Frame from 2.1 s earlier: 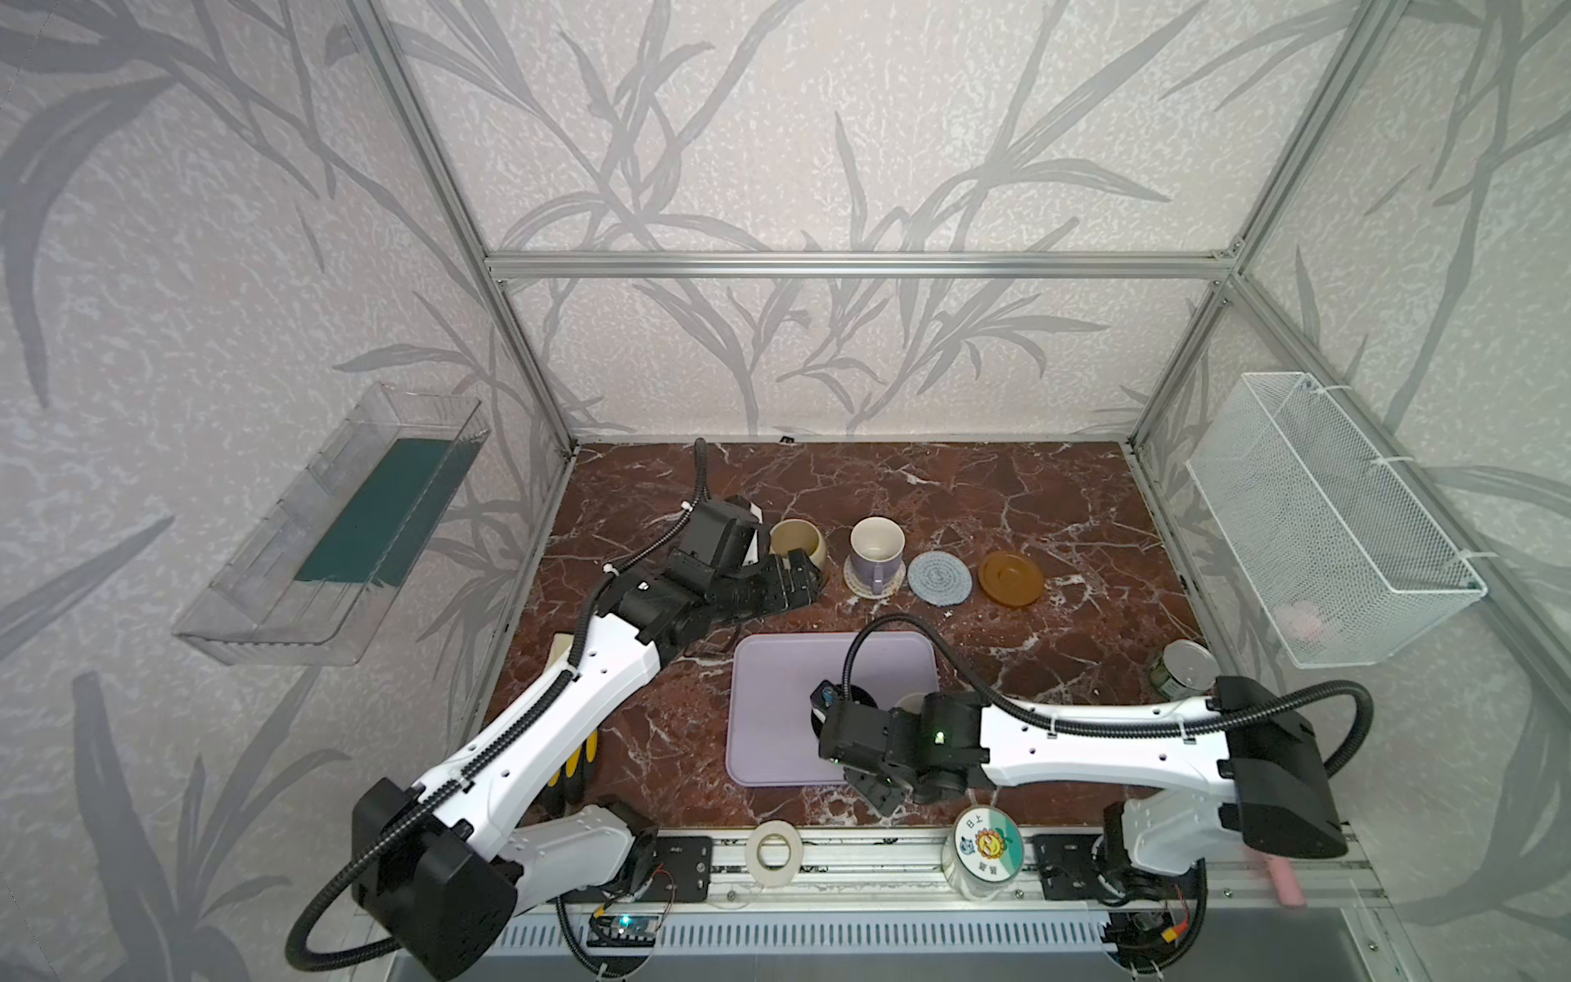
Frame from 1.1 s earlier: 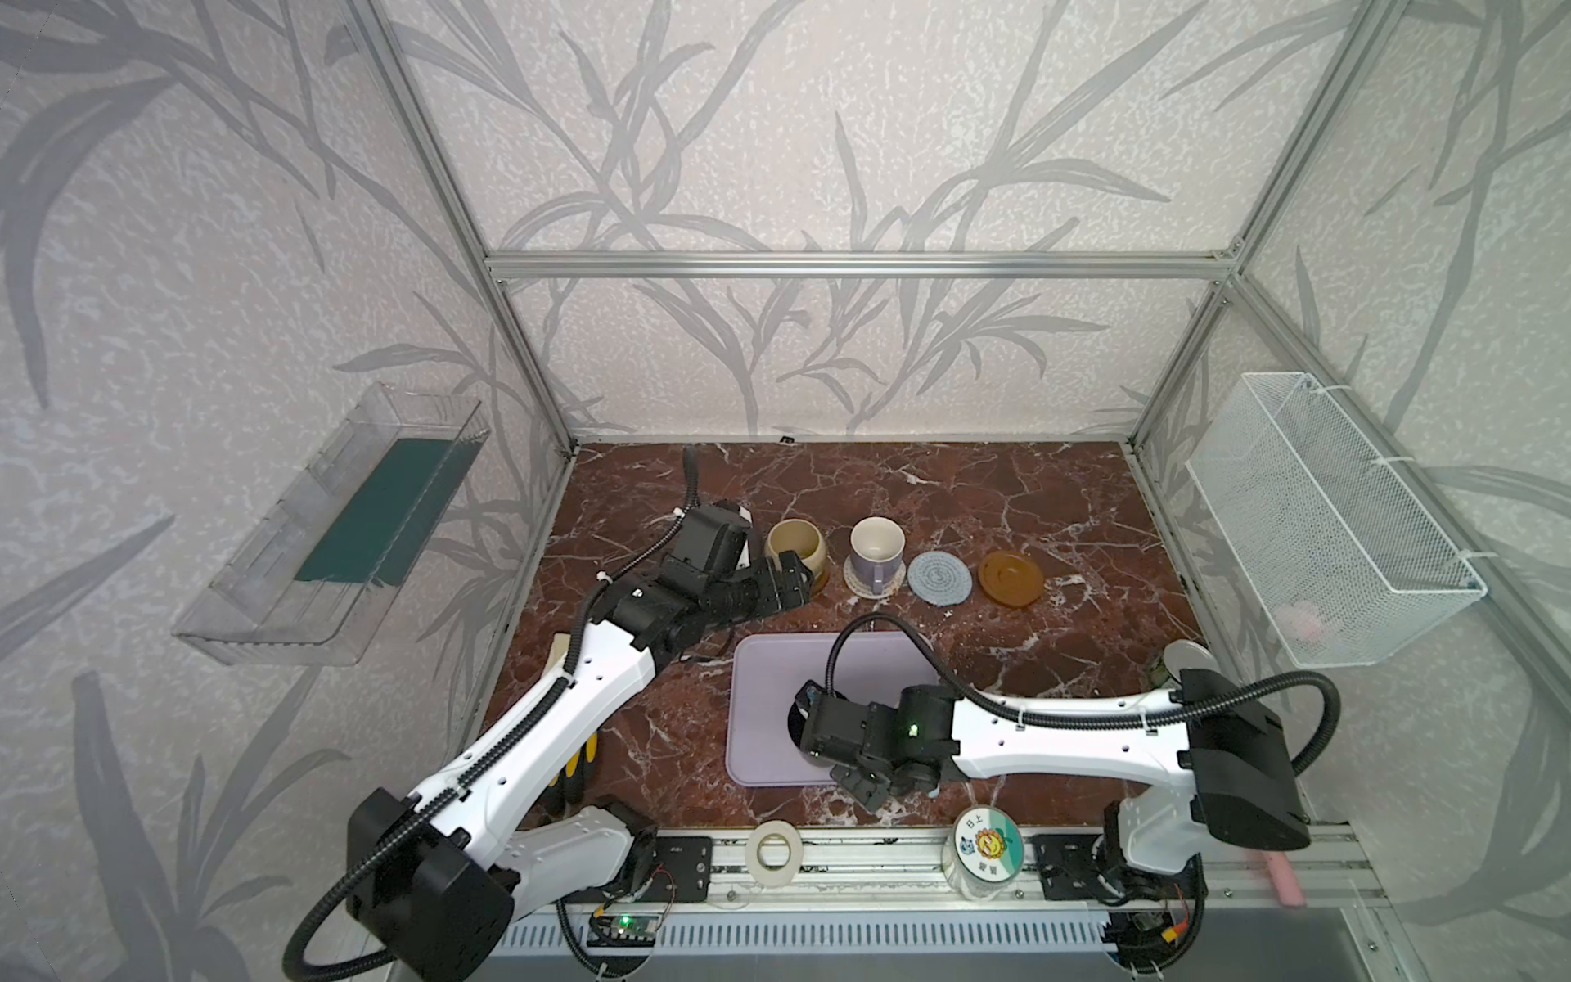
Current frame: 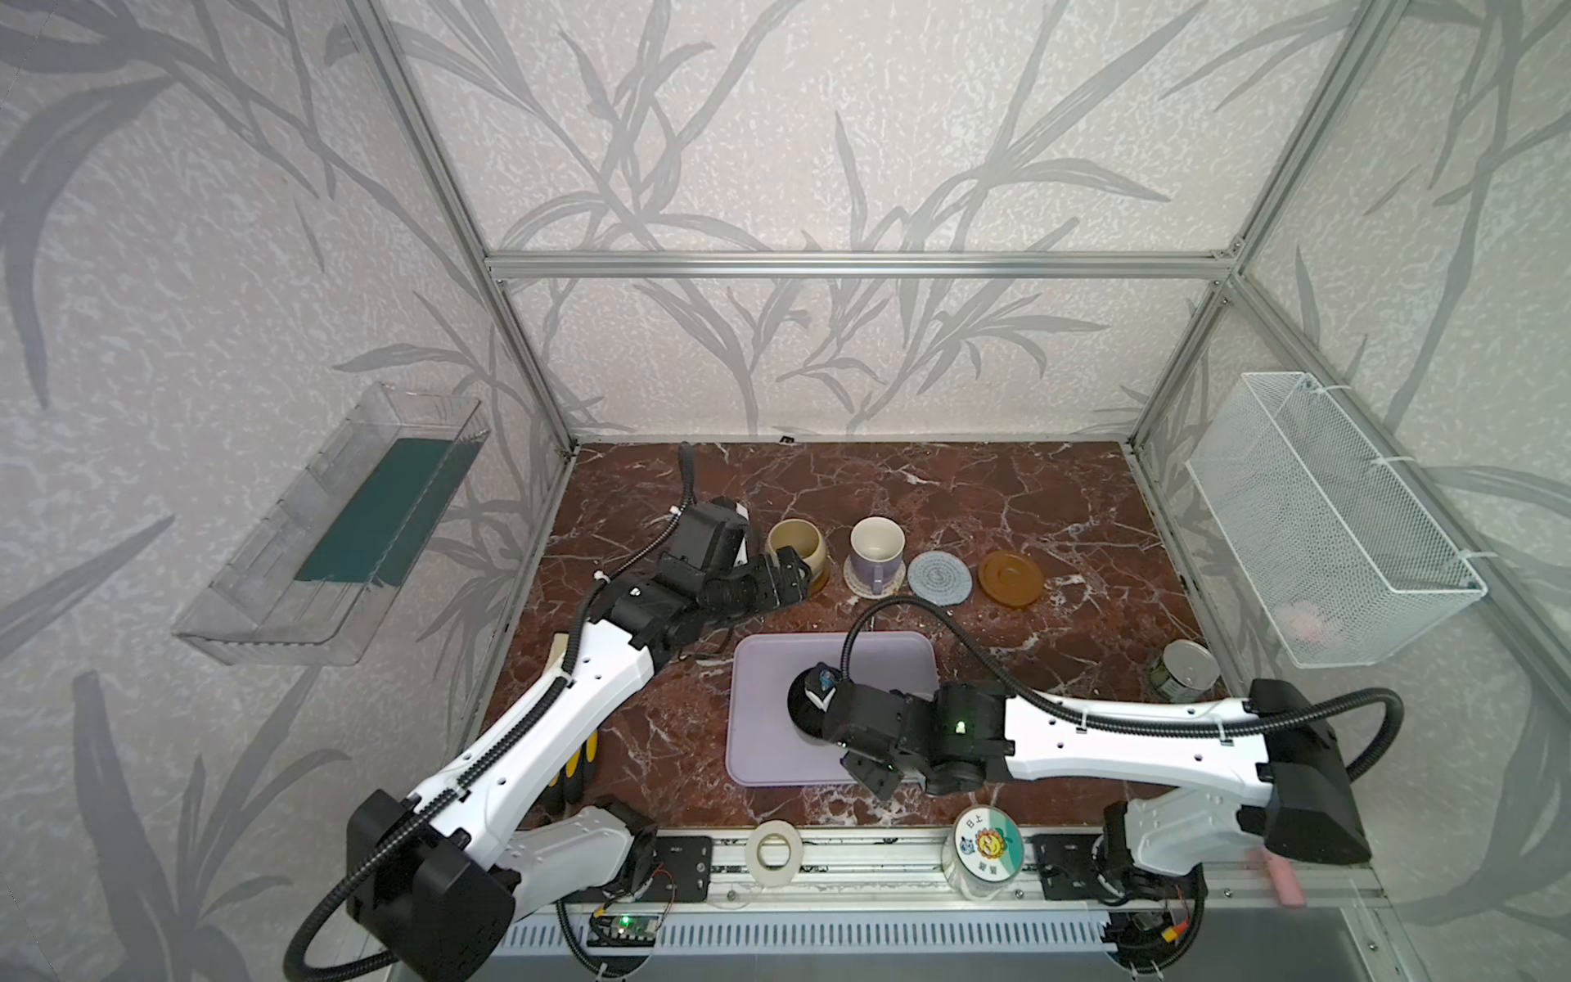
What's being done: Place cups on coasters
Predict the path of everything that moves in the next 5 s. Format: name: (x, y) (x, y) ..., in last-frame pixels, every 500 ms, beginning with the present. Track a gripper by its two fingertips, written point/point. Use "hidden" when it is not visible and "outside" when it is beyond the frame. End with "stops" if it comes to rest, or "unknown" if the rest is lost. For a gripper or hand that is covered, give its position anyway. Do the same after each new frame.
black mug: (817, 707) (840, 658) (870, 600) (898, 573) (926, 546) (942, 536) (949, 537) (948, 543) stops
robot's left gripper: (751, 592)/(808, 572) (749, 582)/(807, 561) (762, 561)/(817, 540) (807, 561)/(863, 544) (836, 563)/(894, 551) (844, 567)/(902, 555) (848, 565)/(904, 552) (840, 574)/(896, 561) stops
robot's right gripper: (854, 746)/(861, 737) (865, 701)/(873, 692) (894, 640)/(903, 633) (929, 599)/(940, 595) (946, 568)/(957, 565) (950, 571)/(960, 570) (952, 575)/(962, 574) (949, 577)/(959, 576) (944, 584)/(954, 584) stops

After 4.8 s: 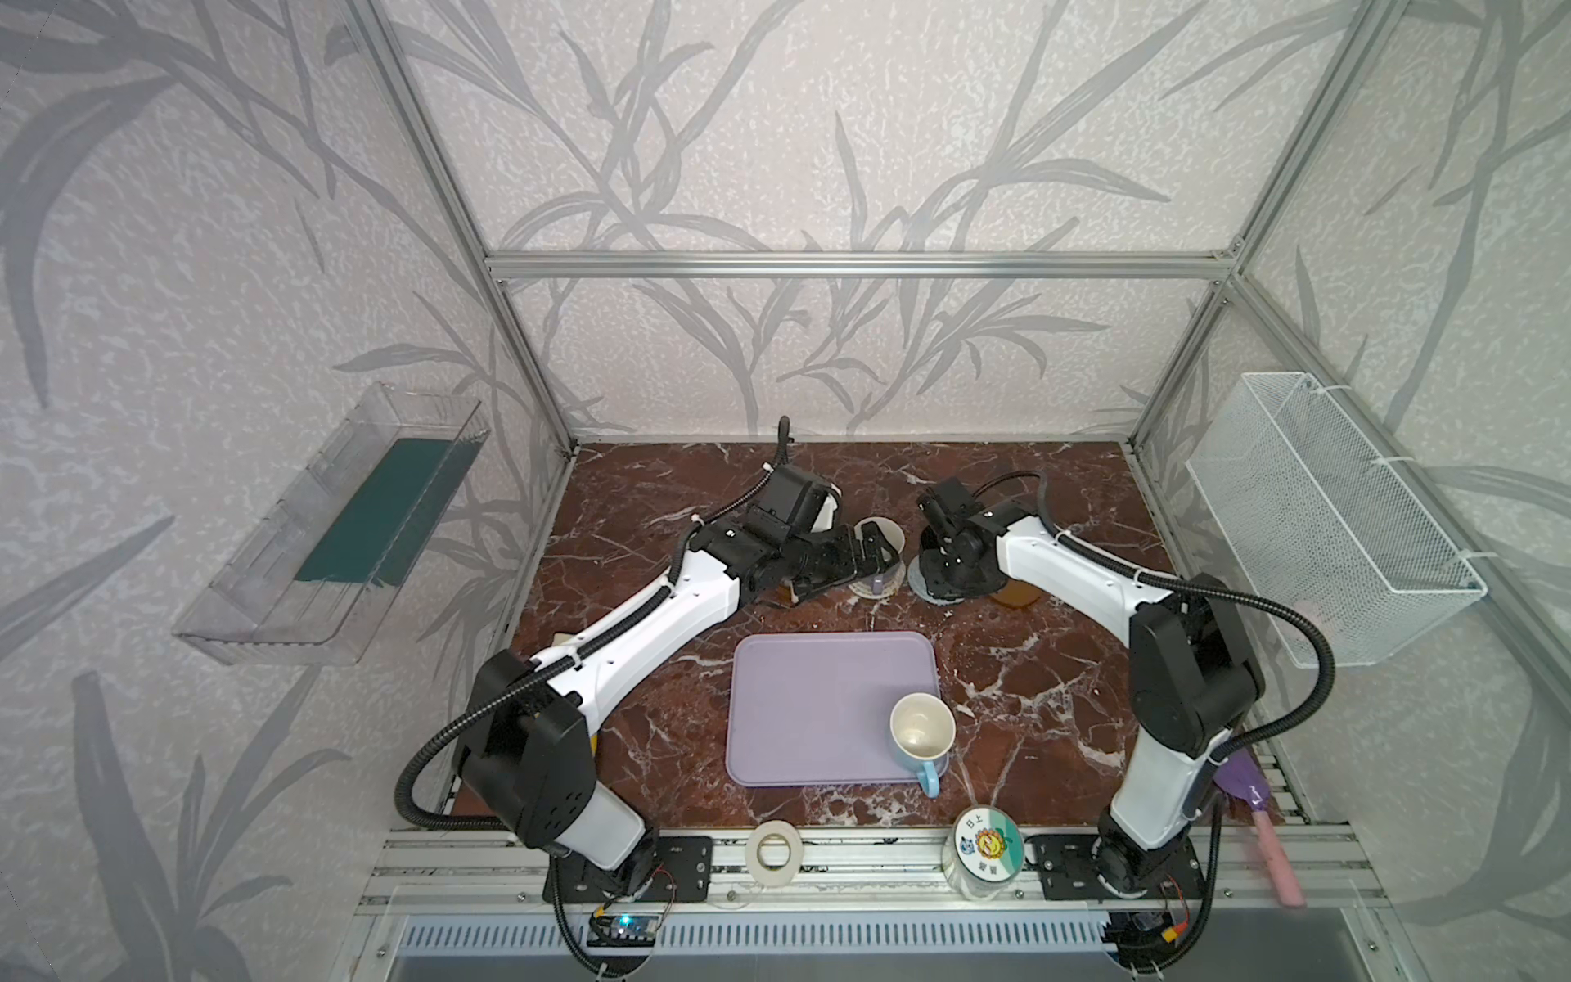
robot's left gripper: (845, 578)/(898, 558) (846, 578)/(899, 558) (846, 582)/(898, 561) (844, 578)/(896, 557) (856, 574)/(905, 562) (833, 602)/(882, 590) (829, 631)/(879, 617) (817, 649)/(866, 628) (809, 668)/(859, 646) stops
robot's right gripper: (945, 587)/(955, 587) (948, 589)/(957, 589) (935, 593)/(971, 592) (933, 573)/(995, 572) (959, 582)/(1018, 584) (968, 614)/(1027, 613) (930, 708)/(986, 678) (908, 774)/(964, 731) (916, 775)/(961, 745) (923, 774)/(950, 756) (930, 768)/(937, 763)

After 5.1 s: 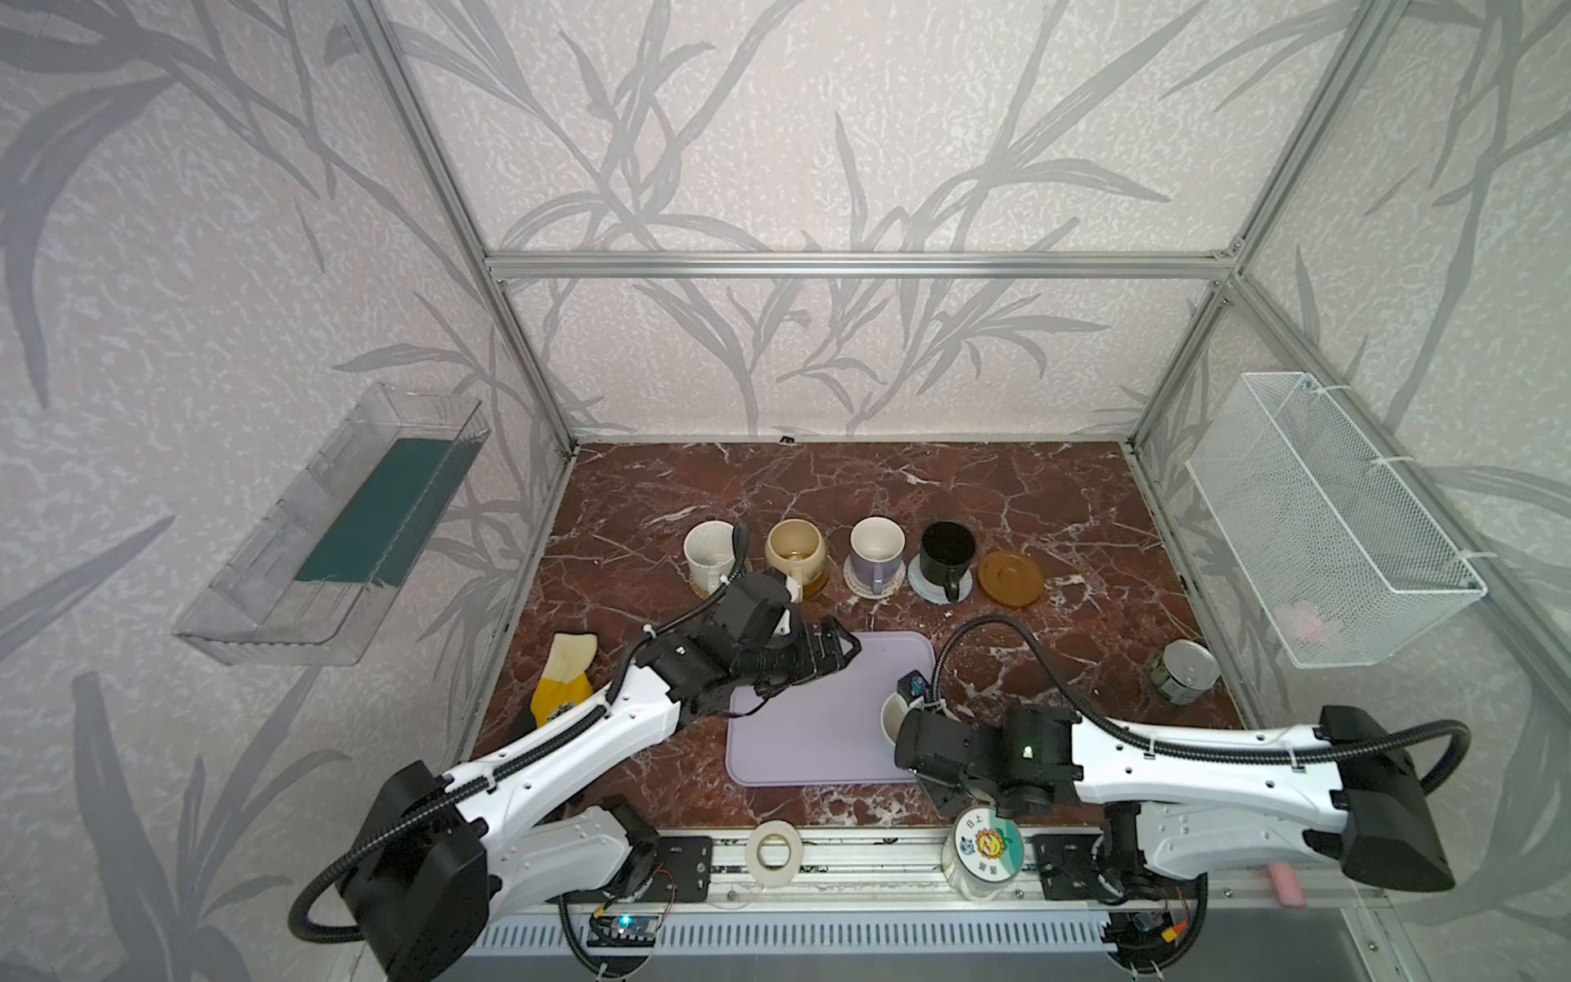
light blue mug with cream interior: (913, 724) (908, 707) (916, 660) (945, 614) (972, 577) (994, 545) (1020, 533) (1027, 535) (1022, 545) stops
robot's left gripper: (809, 669)/(859, 648) (802, 665)/(853, 646) (803, 633)/(852, 616) (831, 575)/(881, 563) (838, 556)/(893, 547) (861, 549)/(916, 538) (887, 534)/(936, 511) (904, 532)/(952, 508) (912, 535)/(961, 513) (915, 541)/(965, 520) (915, 558)/(962, 536)
robot's right gripper: (930, 768)/(937, 763) (927, 749)/(935, 743) (931, 703)/(939, 698) (960, 652)/(969, 648) (982, 617)/(991, 614) (999, 583)/(1009, 582) (1022, 564)/(1032, 564) (1024, 567)/(1033, 568) stops

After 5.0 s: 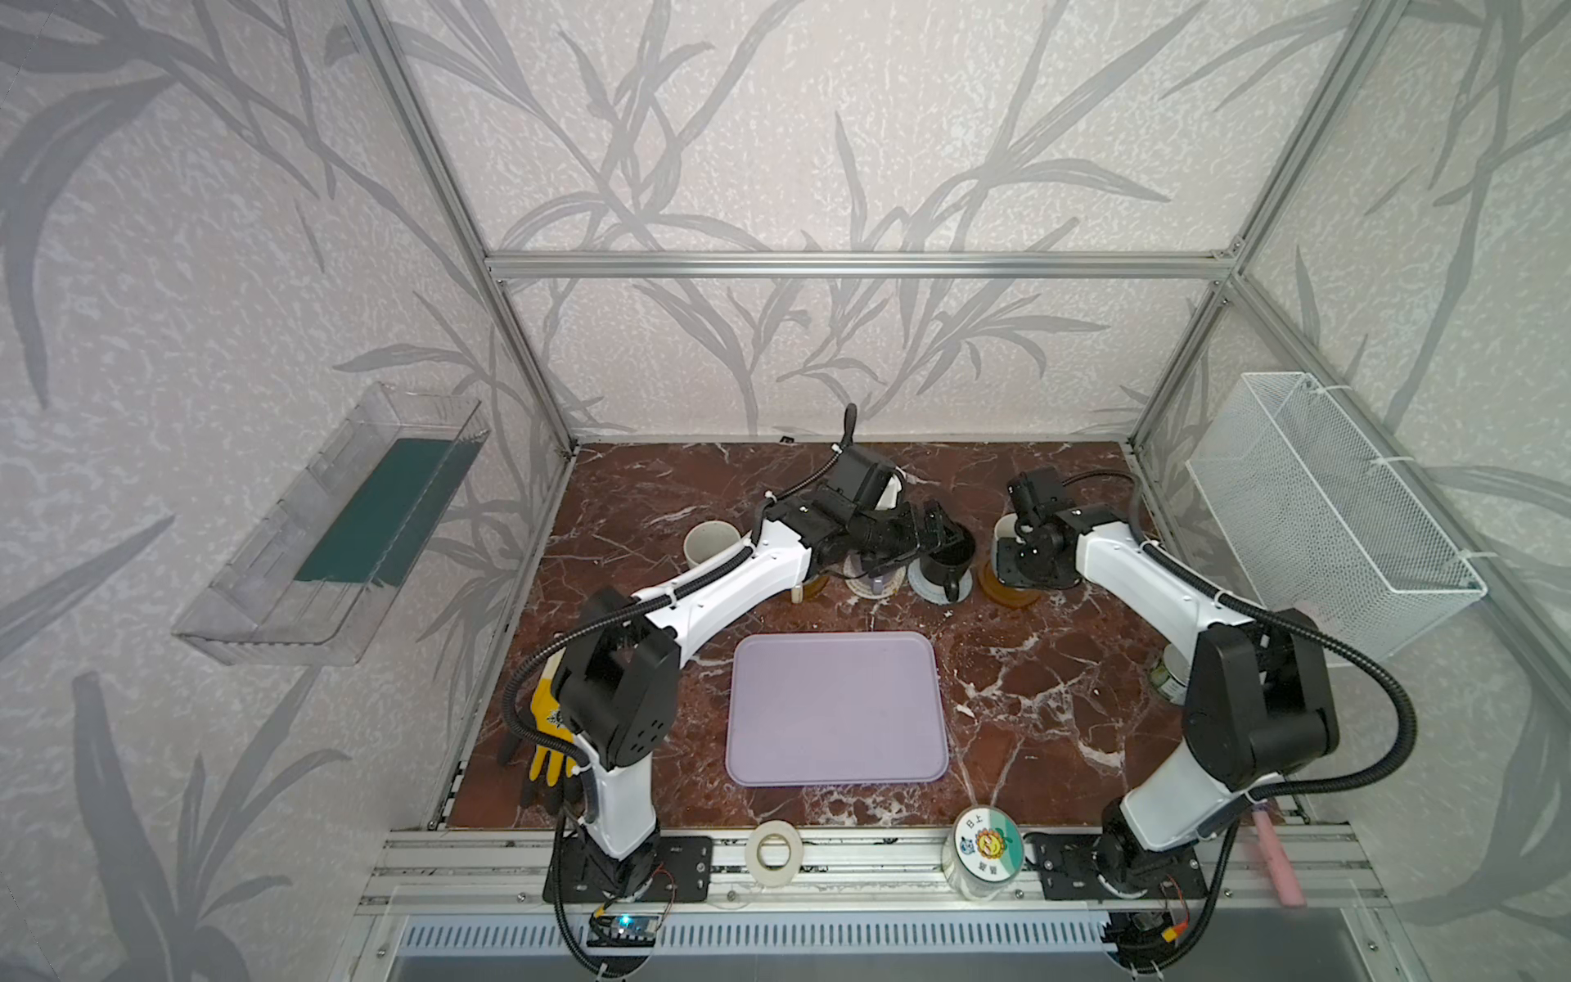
robot's left gripper: (915, 558)/(962, 536) (916, 557)/(963, 535) (917, 555)/(964, 533) (919, 554)/(965, 532) (914, 551)/(961, 530) (839, 534)/(899, 526) (719, 578)/(779, 584) (644, 561)/(706, 560) (616, 568)/(677, 564) (611, 573)/(671, 565) (608, 579)/(668, 568)
robot's right gripper: (1016, 574)/(1024, 574) (1017, 582)/(1025, 582) (1017, 583)/(1026, 583) (1016, 584)/(1031, 584) (1005, 584)/(1053, 585) (1026, 563)/(1095, 565) (1029, 583)/(1095, 583) (1030, 596)/(1088, 595) (1026, 576)/(1083, 574) stops

